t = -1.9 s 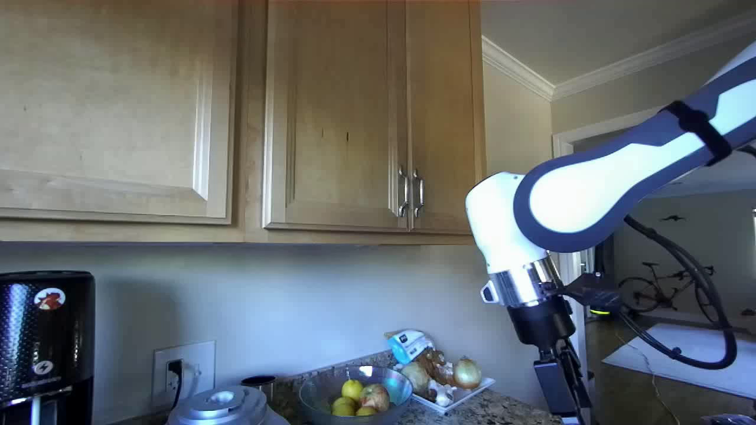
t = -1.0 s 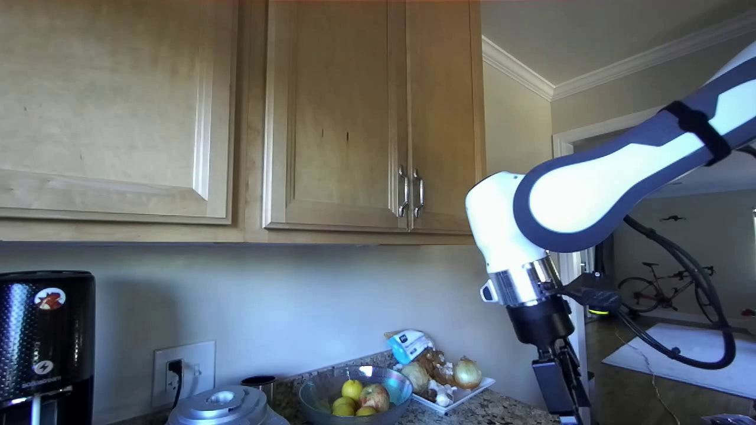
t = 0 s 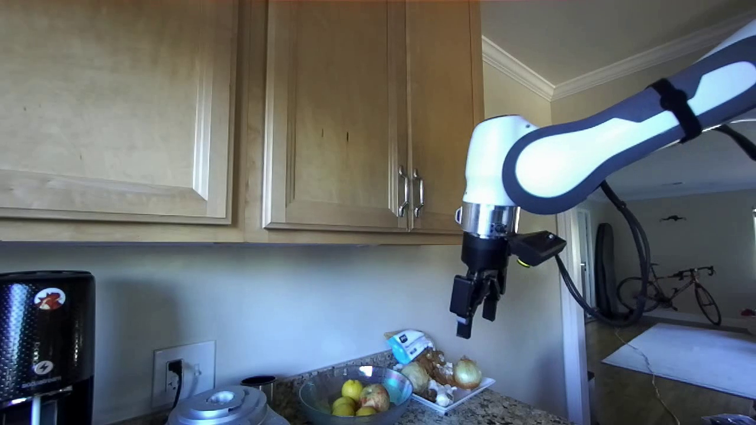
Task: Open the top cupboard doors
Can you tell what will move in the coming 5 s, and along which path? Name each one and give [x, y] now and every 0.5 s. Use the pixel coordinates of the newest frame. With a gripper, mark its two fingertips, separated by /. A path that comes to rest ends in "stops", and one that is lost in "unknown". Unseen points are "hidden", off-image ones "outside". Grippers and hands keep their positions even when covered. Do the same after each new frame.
gripper: [487, 319]/[465, 336] [464, 275]/[438, 285] [459, 252]/[432, 258] [459, 245]/[432, 250] [462, 209]/[435, 210] [458, 198]/[431, 198] [444, 201]/[418, 200] [433, 196]/[412, 194] [422, 195]/[413, 194] [422, 195]/[417, 194] [436, 193]/[431, 192]

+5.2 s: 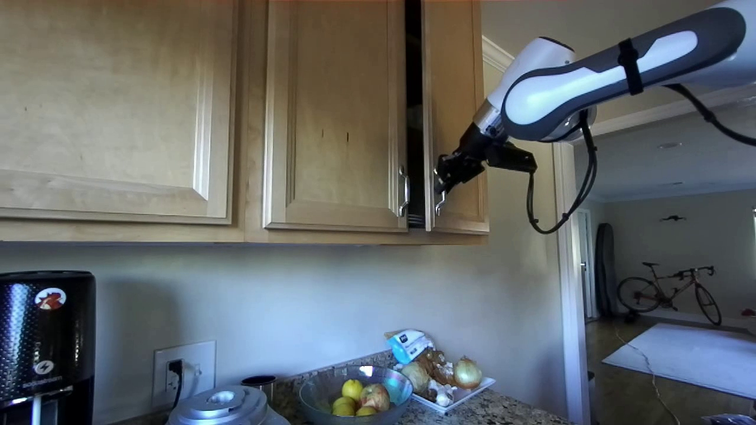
wooden cupboard door: [455, 116] [467, 116] [484, 116] [497, 116] [494, 116] [486, 116] [472, 116] stops
gripper: [444, 192]/[439, 191] [467, 188]/[463, 187] [504, 185]/[498, 185] [539, 187]/[519, 192] [538, 188]/[513, 196] [522, 193]/[499, 194] [490, 184]/[473, 178] [438, 206]/[417, 205] [426, 218]/[402, 219] [427, 213]/[401, 216] [430, 208]/[405, 214]

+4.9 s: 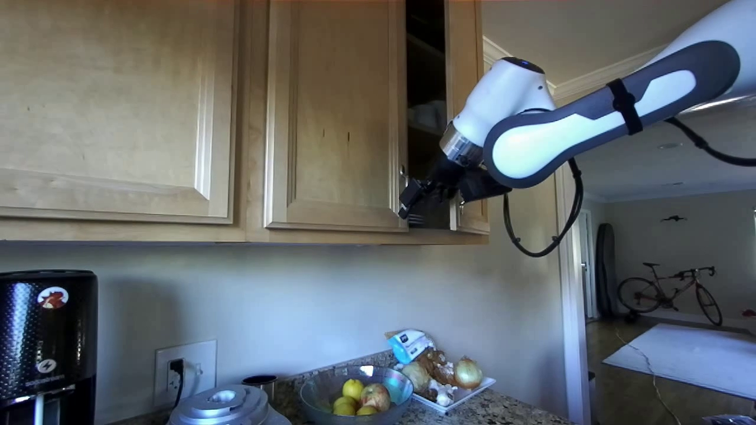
wooden cupboard door: [467, 116] [494, 116] [513, 116] [527, 116] stops
gripper: [429, 210]/[403, 216] [463, 194]/[438, 205] [501, 189]/[477, 205] [527, 187]/[506, 208] [496, 202]/[475, 218] [470, 208]/[442, 218] [461, 202]/[431, 204] [436, 200]/[406, 196] [417, 195]/[393, 192] [407, 192]/[397, 191] [407, 194]/[401, 194]

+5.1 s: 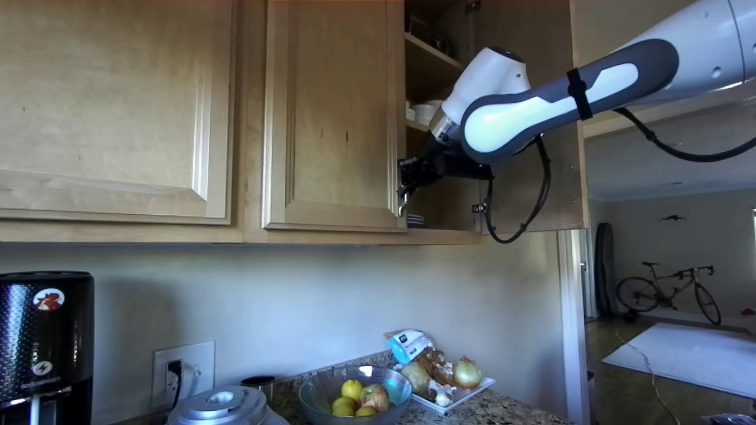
wooden cupboard door: [337, 114] [341, 114] [351, 114] [359, 114] stops
gripper: [406, 194]/[401, 194] [416, 191]/[411, 191] [434, 184]/[430, 184] [440, 170]/[432, 168] [447, 172]/[444, 159] [459, 147]/[461, 125] [482, 131]/[480, 97] [513, 182]/[493, 162] [536, 189]/[509, 174] [510, 191]/[484, 178] [463, 196]/[439, 183]

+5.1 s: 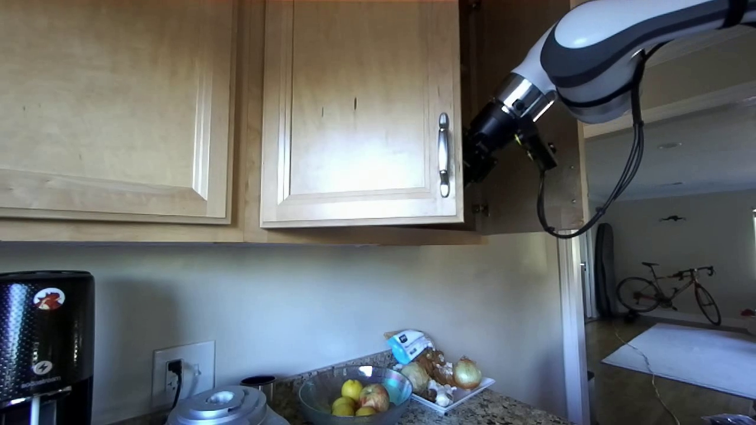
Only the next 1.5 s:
wooden cupboard door: [361, 112] [349, 111] [331, 109] [285, 107]
gripper: [452, 192]/[429, 179] [420, 180]/[402, 159] [413, 197]/[389, 181] [431, 265]/[399, 264]

